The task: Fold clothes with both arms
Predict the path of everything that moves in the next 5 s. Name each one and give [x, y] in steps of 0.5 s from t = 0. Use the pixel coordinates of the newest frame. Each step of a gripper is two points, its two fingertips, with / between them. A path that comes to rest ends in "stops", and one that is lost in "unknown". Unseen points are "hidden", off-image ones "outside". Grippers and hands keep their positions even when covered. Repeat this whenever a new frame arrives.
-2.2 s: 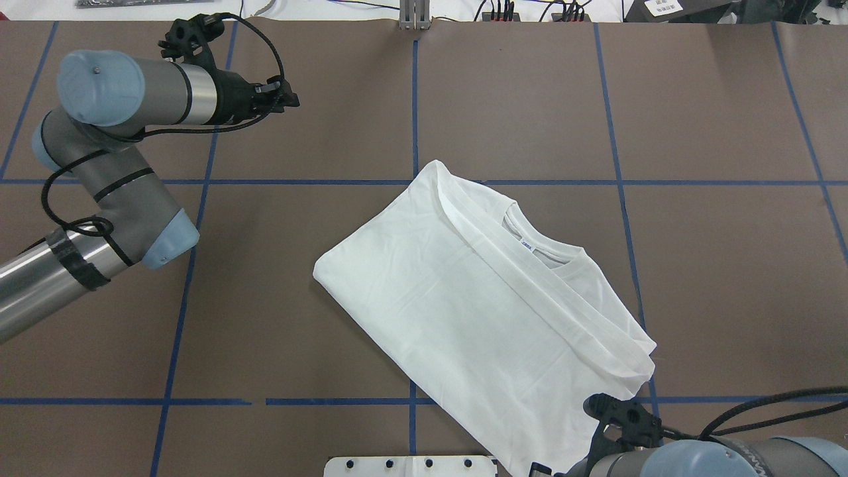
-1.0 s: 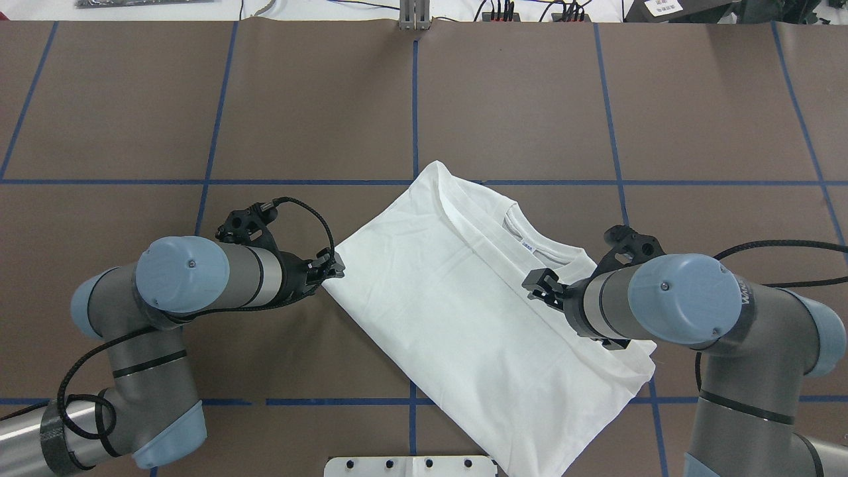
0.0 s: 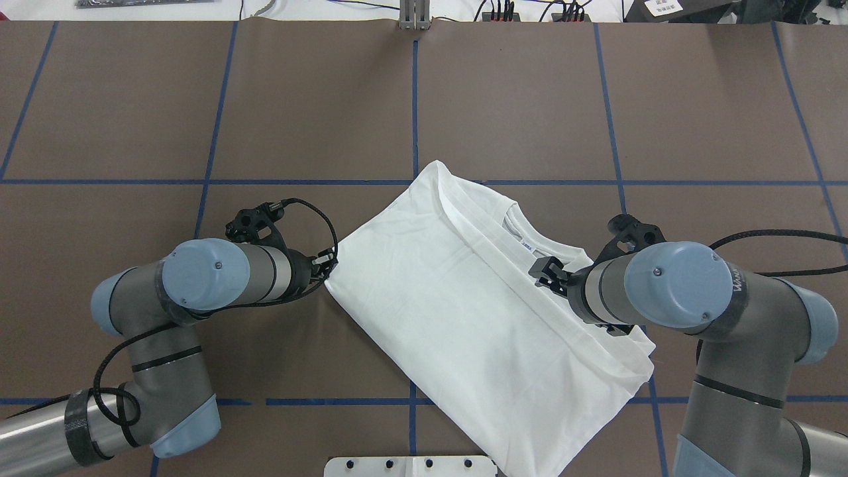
white T-shirt: [490, 313] [457, 281] [423, 250] [399, 227] stops
robot's left gripper: [323, 274]/[330, 271] [294, 186]/[294, 186] [308, 98]/[310, 98] [301, 85]/[318, 78] [285, 108]/[303, 101] stops
robot's right gripper: [541, 283]/[585, 316] [538, 281]/[582, 314] [516, 275]/[560, 308] [475, 288]/[521, 318] [440, 317]/[493, 324] [418, 321]/[467, 304] [434, 329]/[480, 305] [437, 329]/[481, 305] [494, 317]/[537, 291] [503, 318]/[553, 300] [458, 313]/[506, 333]

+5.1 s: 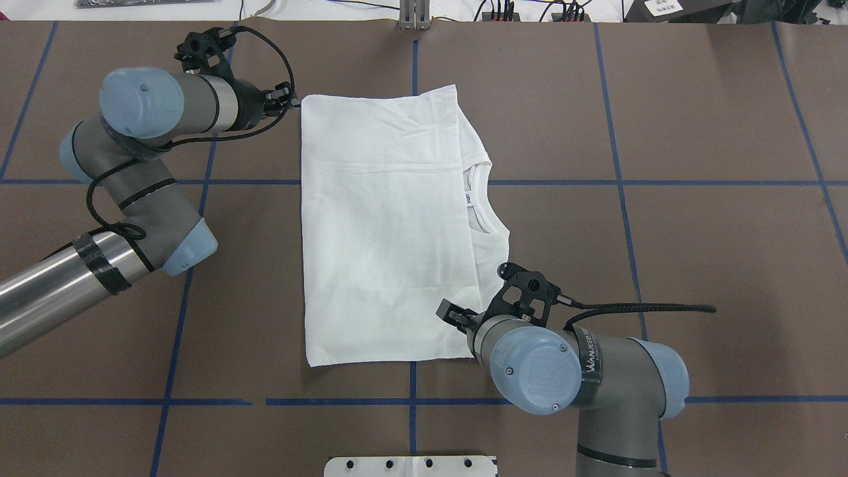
white T-shirt: [399, 227] [399, 227] [399, 227] [399, 227] [399, 227] [401, 230] [407, 239] [412, 247] stops
robot's left gripper: [281, 109]/[299, 101] [279, 109]/[297, 102] [276, 111]/[294, 103] [274, 113]/[292, 106] [274, 113]/[292, 105] [292, 128]/[310, 118] [309, 237]/[327, 224] [307, 338]/[325, 322] [310, 376]/[329, 358] [315, 383]/[330, 369] [327, 381]/[328, 381]
robot's right gripper: [456, 313]/[503, 336] [456, 315]/[492, 348] [463, 315]/[496, 349] [472, 319]/[498, 347] [483, 331]/[486, 334] [486, 330]/[487, 332] [498, 339]/[499, 340] [497, 354]/[499, 355] stops

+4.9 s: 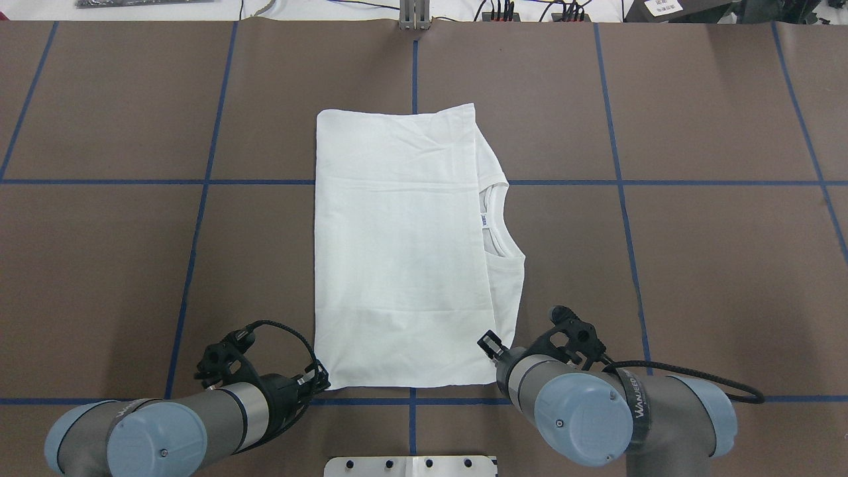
white T-shirt: [413, 249] [416, 258] [429, 280] [432, 243] [434, 228] [437, 219] [438, 207] [441, 197] stops
robot's left gripper: [326, 381]/[328, 379] [334, 386]/[335, 386] [335, 380]/[336, 379] [361, 286]/[362, 285] [353, 196]/[354, 195] [351, 161]/[352, 160] [346, 145]/[347, 144] [324, 118]/[342, 106] [300, 119]/[338, 100] [223, 118]/[263, 113] [60, 121]/[100, 130]
robot's right gripper: [498, 357]/[499, 358] [503, 382]/[504, 384] [516, 369]/[518, 371] [516, 291]/[518, 293] [517, 224]/[519, 226] [520, 184]/[522, 185] [509, 161]/[510, 162] [505, 123]/[518, 133] [541, 96]/[579, 119] [651, 106]/[696, 122] [795, 138]/[845, 139]

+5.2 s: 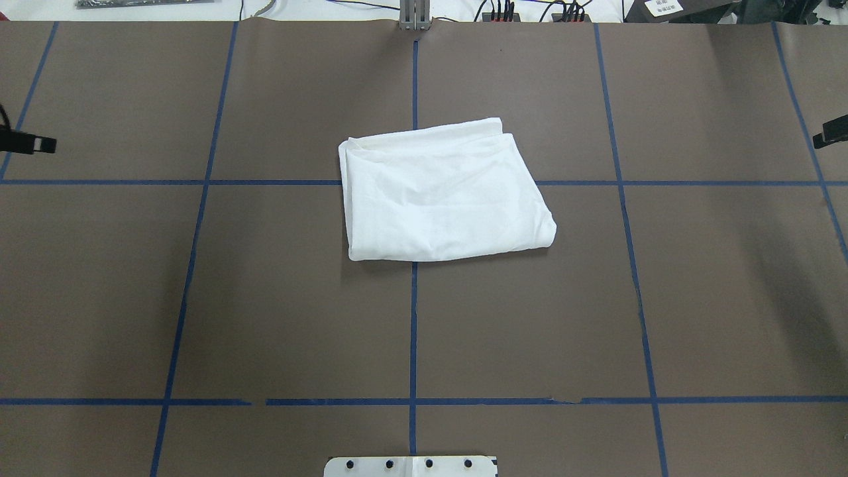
robot's left gripper: outside/[40, 148] outside outside outside outside outside outside outside stops
robot's right gripper: [822, 143]/outside outside outside outside outside outside outside outside outside stops

